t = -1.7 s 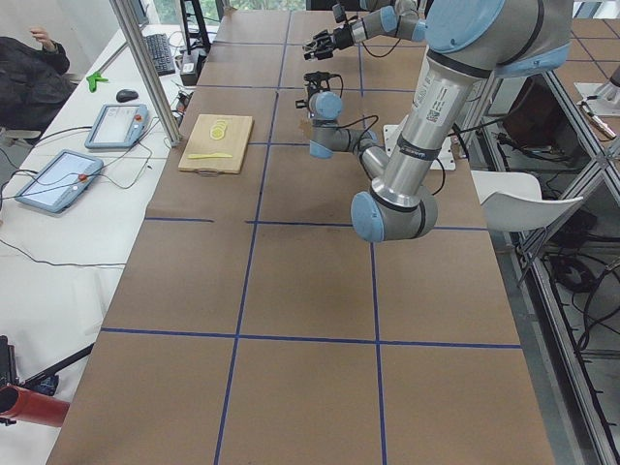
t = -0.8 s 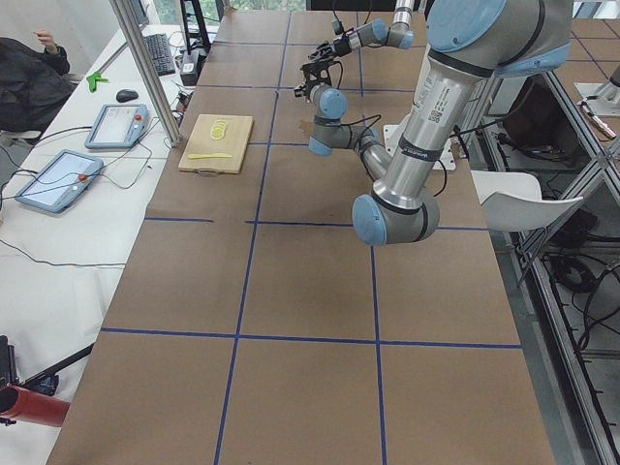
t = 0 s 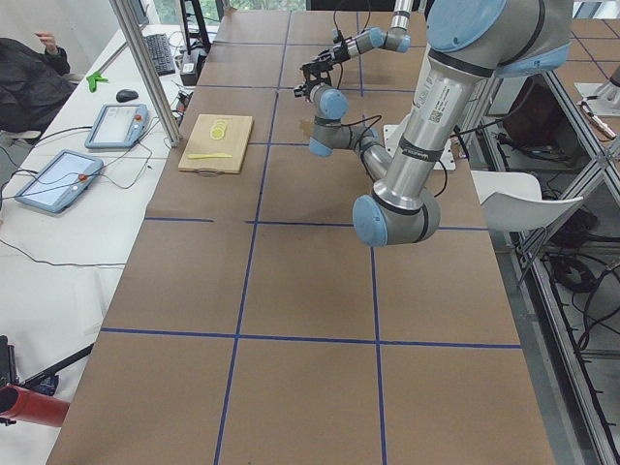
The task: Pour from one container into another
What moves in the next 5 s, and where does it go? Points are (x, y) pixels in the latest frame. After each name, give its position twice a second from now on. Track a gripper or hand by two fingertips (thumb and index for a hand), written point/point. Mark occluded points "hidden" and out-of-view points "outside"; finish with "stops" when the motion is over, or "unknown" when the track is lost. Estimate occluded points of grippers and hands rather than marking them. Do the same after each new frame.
human hand on the right: (41, 39)/(36, 33) (43, 31)/(39, 24) (46, 24)/(43, 16) (56, 23)/(57, 13) (72, 51)/(78, 46) (80, 70)/(88, 67) stops
robot's right gripper: (310, 73)/(309, 67) (308, 80)/(308, 74) (307, 84)/(307, 78) (308, 86)/(308, 80) (308, 86)/(308, 80) (308, 86)/(308, 80) (310, 87)/(310, 76) (308, 82)/(308, 70) (305, 69)/(304, 57) (288, 61)/(286, 48) (282, 41)/(279, 27)

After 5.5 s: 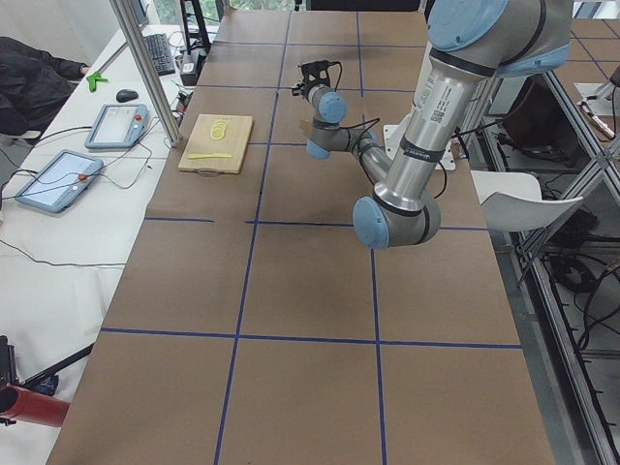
steel jigger: (304, 79) (297, 82) (286, 91) (273, 104) (265, 124) (259, 146) (255, 166) (260, 171) (266, 177) (272, 182) (282, 191)
robot's left gripper: (301, 84)/(307, 83) (294, 85)/(300, 84) (284, 94)/(290, 93) (269, 109)/(274, 106) (251, 123)/(256, 120) (242, 149)/(246, 145) (246, 172)/(250, 167) (248, 167)/(250, 162) (257, 180)/(258, 175) (265, 191)/(267, 186) (276, 200)/(278, 195)
robot's right gripper: (295, 14)/(292, 4) (308, 11)/(306, 2) (315, 13)/(314, 5) stops

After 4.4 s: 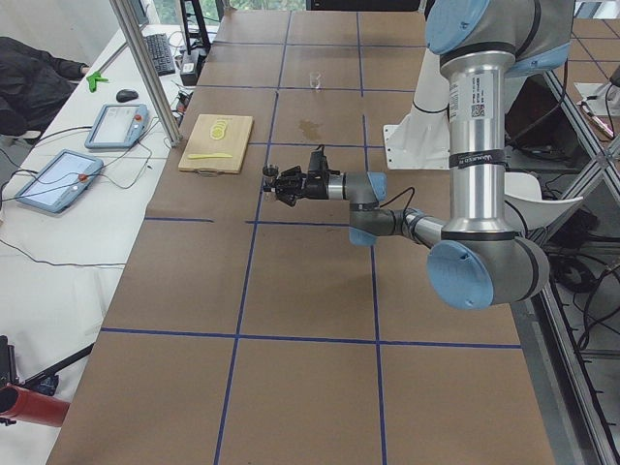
steel jigger: (270, 181) (281, 190) (291, 198) (297, 204) (302, 209) (305, 212) (308, 213) (310, 214) stops
robot's left gripper: (264, 189)/(265, 184) (274, 199)/(276, 194) (284, 203)/(286, 198) (291, 211)/(293, 206) (296, 215)/(297, 211) (302, 216)/(303, 211) (305, 216)/(306, 212) (306, 217)/(308, 213) (307, 221)/(308, 217) stops

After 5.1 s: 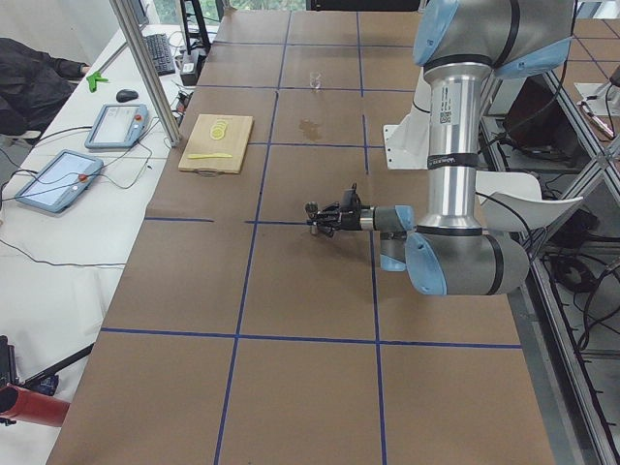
human hand on the right: (83, 72)/(88, 69) (83, 72)/(88, 69) (83, 72)/(88, 69) (83, 72)/(88, 69) (83, 72)/(87, 71) (81, 74)/(86, 74) (79, 76)/(83, 78) (75, 80)/(80, 83) stops
human hand on the left: outside outside outside (4, 57)/(8, 64) outside outside outside outside outside (20, 50)/(30, 56) (29, 58)/(39, 64)
robot's left gripper: (307, 223)/(309, 217) (307, 223)/(310, 216) (307, 224)/(311, 214) (308, 226)/(314, 208) (306, 219)/(312, 198) (305, 210)/(311, 189) (305, 199)/(315, 179) (290, 195)/(306, 178) (272, 203)/(292, 187) (257, 223)/(281, 210) (249, 242)/(275, 228)

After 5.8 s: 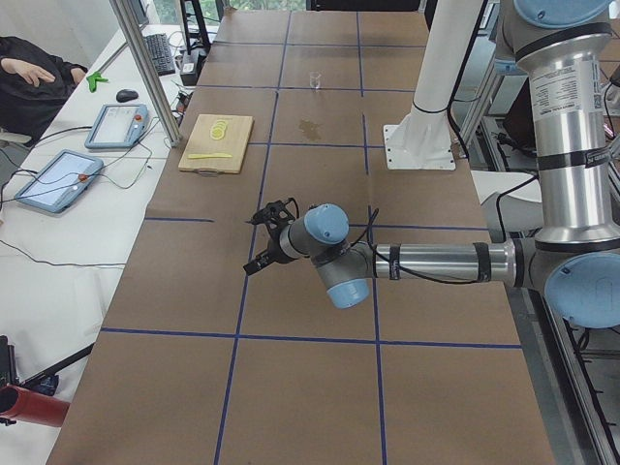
human hand on the left: (45, 73)/(54, 79) (49, 74)/(59, 81) (53, 76)/(63, 83) (56, 78)/(67, 85) (60, 79)/(70, 84) (82, 61)/(96, 55) (76, 73)/(88, 71) (69, 85)/(80, 87) (63, 93)/(74, 98) stops
robot's left gripper: (248, 270)/(273, 254) (251, 289)/(274, 269) (252, 305)/(273, 282) (259, 320)/(278, 296) (264, 328)/(283, 302) (268, 337)/(286, 309) (270, 345)/(287, 316) (274, 349)/(290, 320) (276, 353)/(292, 324) (292, 357)/(304, 326) (309, 356)/(318, 323)

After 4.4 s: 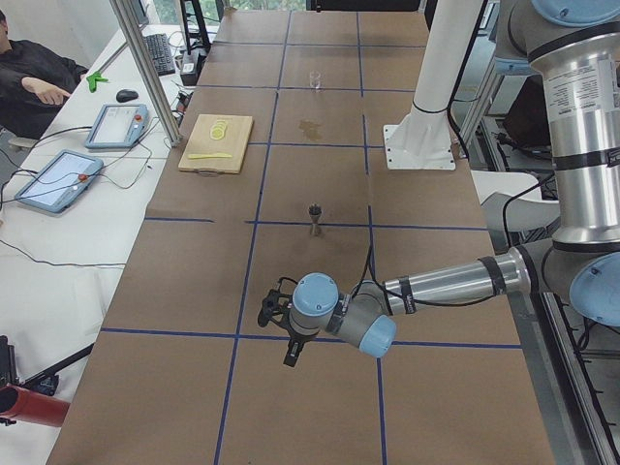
human hand on the left: (60, 91)/(71, 96) (60, 92)/(70, 97) (59, 93)/(69, 98) (59, 94)/(69, 100) (59, 93)/(70, 99) (60, 93)/(71, 98) (62, 92)/(73, 97) (67, 89)/(77, 94) (71, 86)/(82, 90) (81, 82)/(91, 85) (92, 77)/(103, 80)
robot's left gripper: (288, 358)/(301, 327) (307, 357)/(316, 324) (314, 355)/(321, 322) (307, 361)/(316, 327) (302, 365)/(310, 329) (275, 359)/(285, 321) (270, 364)/(281, 326) stops

